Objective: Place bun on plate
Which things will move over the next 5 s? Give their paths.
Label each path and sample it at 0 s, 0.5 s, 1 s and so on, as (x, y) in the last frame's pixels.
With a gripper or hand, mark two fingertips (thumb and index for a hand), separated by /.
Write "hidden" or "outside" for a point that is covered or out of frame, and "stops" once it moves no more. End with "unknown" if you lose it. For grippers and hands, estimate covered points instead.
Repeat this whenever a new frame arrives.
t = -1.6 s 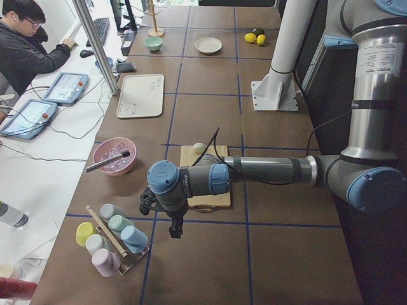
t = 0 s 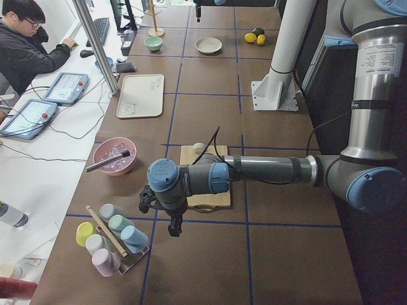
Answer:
round cream plate: (209, 45) (209, 45) (209, 45) (208, 45) (207, 47) (205, 55) (202, 70) (199, 85) (198, 91) stops
robot's right gripper: (199, 24)/(198, 19) (203, 35)/(203, 30) (207, 41)/(207, 36) (208, 43)/(208, 39) (208, 42)/(208, 41) (200, 45)/(200, 45) (193, 63)/(193, 63) (197, 79)/(197, 79) (201, 84)/(201, 83) (194, 75)/(196, 70) (185, 47)/(184, 40)

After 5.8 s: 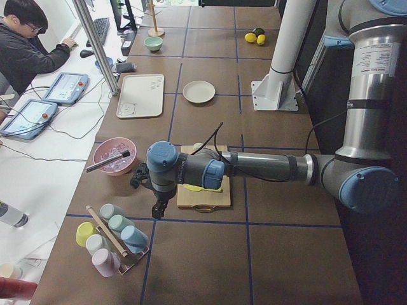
small white bun: (200, 148) hidden hidden hidden (200, 148) (200, 148) (200, 148) (196, 126) (193, 103) (196, 87) (198, 84)
human hand on the left: outside outside (49, 24)/(55, 28) (50, 24)/(56, 28) (50, 26)/(55, 29) (46, 29)/(50, 31) (42, 32)/(46, 34) (39, 33)/(43, 35) (37, 33)/(41, 35) stops
human hand on the right: (72, 46)/(78, 44) (72, 46)/(78, 44) (72, 46)/(78, 44) (72, 46)/(78, 44) (69, 45)/(75, 43) (60, 39)/(67, 39) (51, 33)/(59, 35) outside outside outside outside
robot's left gripper: (162, 216)/(172, 195) (155, 203)/(166, 183) (178, 165)/(183, 149) (194, 148)/(195, 134) (197, 151)/(197, 137) (199, 155)/(199, 141) (199, 153)/(199, 148) (195, 133)/(195, 131) (192, 104)/(192, 102) (195, 87)/(195, 85) (198, 85)/(198, 84)
robot's right gripper: (202, 9)/(200, 4) (209, 5)/outside stops

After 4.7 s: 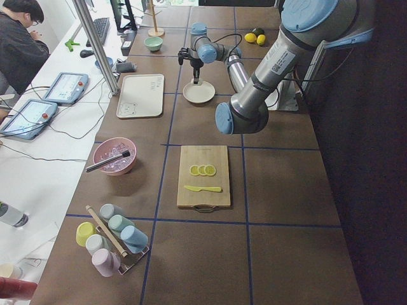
small white bun: (197, 81) (198, 85) (199, 89) (200, 90) (200, 90) hidden hidden (200, 90) stops
robot's left gripper: (196, 85)/(196, 83) (198, 88)/(198, 86) (199, 92)/(199, 88) (197, 87)/(198, 78) (176, 93)/(181, 83) (157, 117)/(164, 104) (157, 155)/(160, 138) (159, 192)/(161, 171) (174, 219)/(175, 195) (178, 236)/(179, 211) (179, 235)/(178, 210)

